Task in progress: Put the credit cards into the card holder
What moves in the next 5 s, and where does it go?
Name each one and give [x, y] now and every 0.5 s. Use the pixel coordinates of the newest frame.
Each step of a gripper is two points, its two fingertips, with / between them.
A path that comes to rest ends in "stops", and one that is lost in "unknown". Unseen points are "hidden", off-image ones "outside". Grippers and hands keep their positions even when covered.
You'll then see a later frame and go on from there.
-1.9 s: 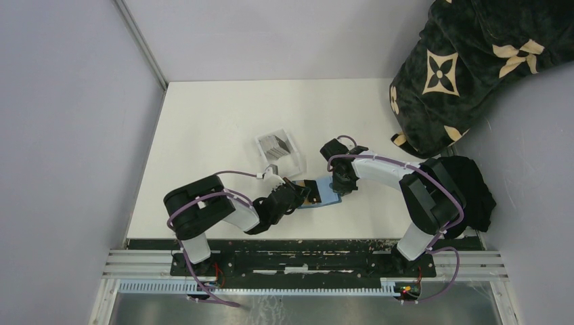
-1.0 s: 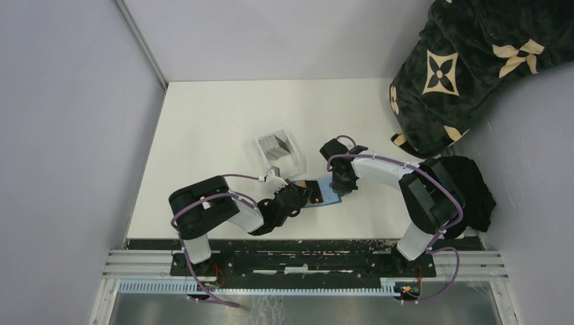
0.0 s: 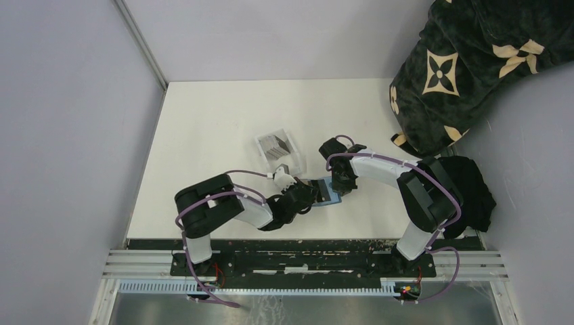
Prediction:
robot's left gripper: [317, 189]/[317, 189] [320, 190]/[322, 189] [315, 194]/[320, 192] [310, 196]/[316, 194] [308, 192]/[314, 190] [306, 191]/[306, 191] [307, 192]/[307, 192] [306, 194]/[306, 194] [310, 195]/[310, 195] [315, 194]/[315, 194] [315, 194]/[315, 194]

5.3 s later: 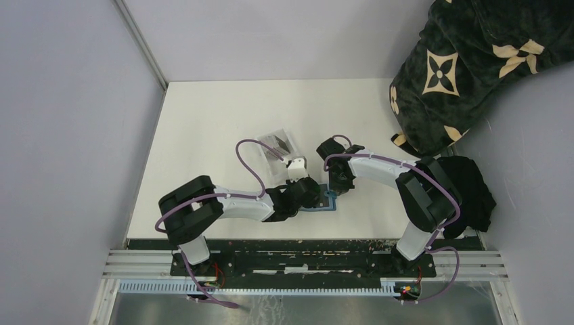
robot's left gripper: [313, 192]/[314, 192] [309, 194]/[312, 194] [311, 194]/[315, 194] [313, 194]/[318, 193] [316, 193]/[319, 193] [315, 192]/[319, 192] [309, 185]/[314, 185] [289, 167]/[298, 165] [255, 163]/[276, 156] [236, 158]/[259, 147] [234, 161]/[256, 149]
robot's right gripper: [338, 194]/[338, 194] [338, 194]/[338, 194] [338, 194]/[338, 194] [338, 194]/[338, 194] [338, 194]/[338, 194] [338, 194]/[338, 194] [337, 192]/[338, 192] [327, 167]/[340, 165] [309, 117]/[332, 113] [277, 118]/[297, 112] [270, 124]/[286, 118]

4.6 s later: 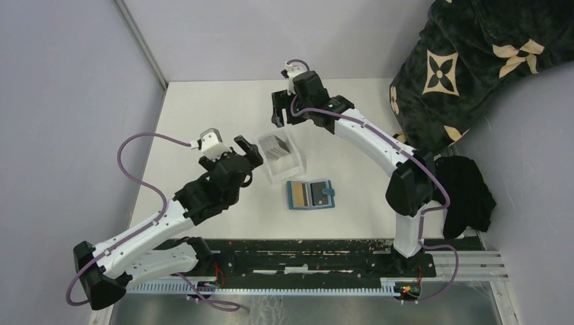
robot's left gripper: [232, 158]/[254, 146] [235, 162]/[257, 150] [239, 161]/[259, 149] [240, 161]/[257, 150] [245, 162]/[258, 152] [248, 165]/[257, 159] [255, 167]/[262, 161] stops
robot's right gripper: [273, 120]/[291, 114] [271, 126]/[286, 122] [271, 138]/[284, 134] [267, 143]/[279, 140] [267, 141]/[279, 140] [267, 140]/[278, 140] [268, 141]/[277, 141] [269, 142]/[275, 142] [270, 142]/[273, 142] [272, 142]/[275, 141] [274, 142]/[276, 142]

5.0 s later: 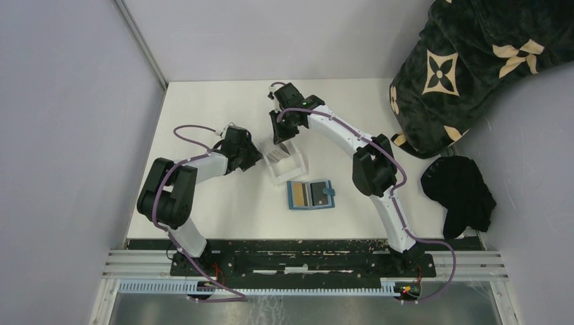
black credit card: [284, 147] [288, 143] [292, 138] [303, 161] [297, 180] [288, 182] [285, 185] [288, 179] [299, 174] [301, 170] [301, 166]
robot's left gripper: [255, 162]/[263, 156] [255, 162]/[263, 156] [244, 149]/[253, 142] [265, 146]/[274, 143] [281, 167]/[285, 169] [282, 176]/[285, 178] [284, 181]/[285, 181] [286, 176]/[286, 176] [297, 172]/[297, 172] [301, 165]/[301, 165] [301, 163]/[301, 163]
robot's right gripper: [274, 142]/[276, 142] [277, 139]/[277, 139] [292, 129]/[292, 129] [306, 150]/[306, 150] [302, 174]/[302, 174] [294, 172]/[294, 172] [290, 172]/[290, 172] [291, 161]/[296, 161] [308, 165]/[318, 164] [309, 170]/[318, 170] [305, 168]/[307, 169]

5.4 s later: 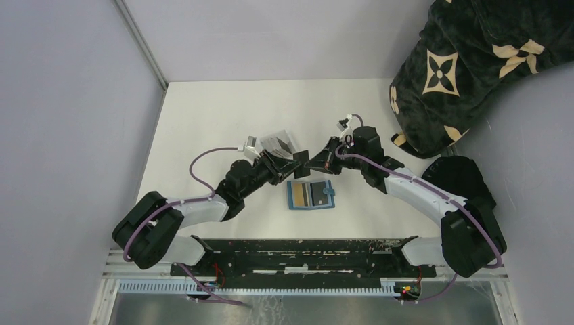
black credit card: [319, 193] [319, 193] [319, 193] [319, 193] [319, 193] [319, 193] [319, 193] [319, 192] [317, 191] [310, 190] [302, 191]
black credit card: [301, 163] [310, 171] [318, 184] [324, 186] [326, 186] [328, 187] [329, 186] [329, 186] [325, 185] [316, 183] [308, 184]
robot's left gripper: [299, 165]/[301, 163] [290, 181]/[295, 177] [293, 191]/[299, 190] [295, 195]/[301, 193] [298, 196]/[303, 195] [298, 196]/[304, 195] [299, 197]/[304, 196] [299, 198]/[304, 197] [298, 198]/[303, 197] [293, 199]/[298, 199] [288, 197]/[293, 196]
robot's right gripper: [305, 165]/[305, 165] [313, 171]/[313, 171] [322, 188]/[322, 188] [327, 187]/[327, 187] [332, 185]/[332, 185] [332, 187]/[332, 187] [331, 188]/[331, 188] [330, 187]/[330, 187] [327, 187]/[327, 187] [317, 183]/[317, 183] [308, 185]/[308, 185]

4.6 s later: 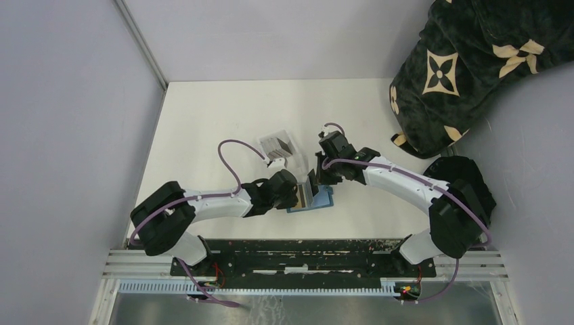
black credit card: [313, 182] [306, 185] [307, 184] [311, 179] [315, 175] [312, 181] [310, 187] [309, 190] stops
robot's right gripper: [314, 183]/[314, 183] [307, 185]/[307, 185] [308, 184]/[308, 184] [315, 179]/[315, 179] [315, 176]/[315, 176] [312, 190]/[312, 190] [311, 190]/[311, 190] [312, 191]/[312, 191] [314, 190]/[314, 190] [312, 194]/[312, 194] [311, 195]/[311, 195]

